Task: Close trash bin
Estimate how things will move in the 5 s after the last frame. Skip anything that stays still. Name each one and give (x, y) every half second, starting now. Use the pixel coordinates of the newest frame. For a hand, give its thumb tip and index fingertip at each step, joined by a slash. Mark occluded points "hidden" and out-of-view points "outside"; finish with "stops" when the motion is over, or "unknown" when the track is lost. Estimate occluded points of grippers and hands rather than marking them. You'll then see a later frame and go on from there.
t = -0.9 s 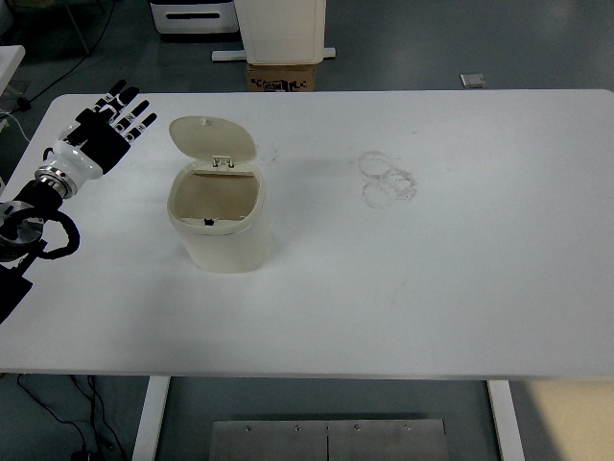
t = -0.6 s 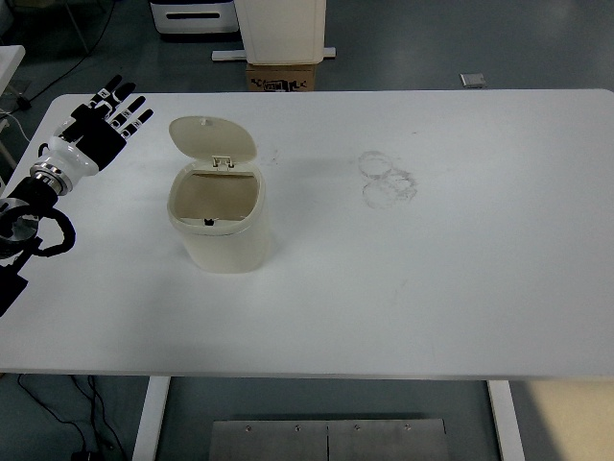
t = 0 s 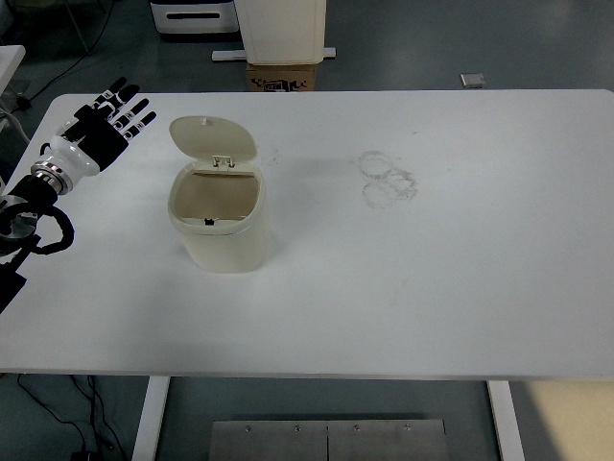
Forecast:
cream trash bin lid: (213, 139) (213, 139) (213, 139) (213, 139) (213, 139) (213, 139) (213, 139) (213, 140) (213, 146) (215, 167) (216, 186)
black and white robot hand: (137, 87)/(125, 79) (142, 79)/(128, 71) (129, 46)/(117, 34) (120, 50)/(116, 5) (135, 84)/(136, 14) (162, 128)/(185, 53) (170, 141)/(204, 64) (180, 161)/(222, 85) (193, 191)/(238, 118) (202, 219)/(253, 147) (203, 238)/(253, 169)

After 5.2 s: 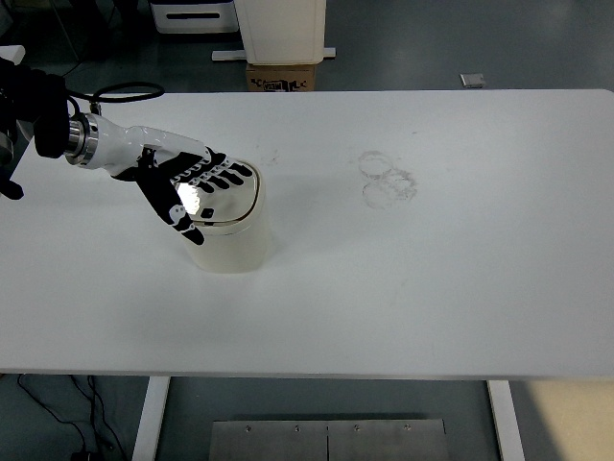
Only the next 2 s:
black and white robot hand: (202, 243)/(252, 175) (202, 248)/(251, 179) (198, 215)/(247, 144) (201, 55)/(228, 0) outside

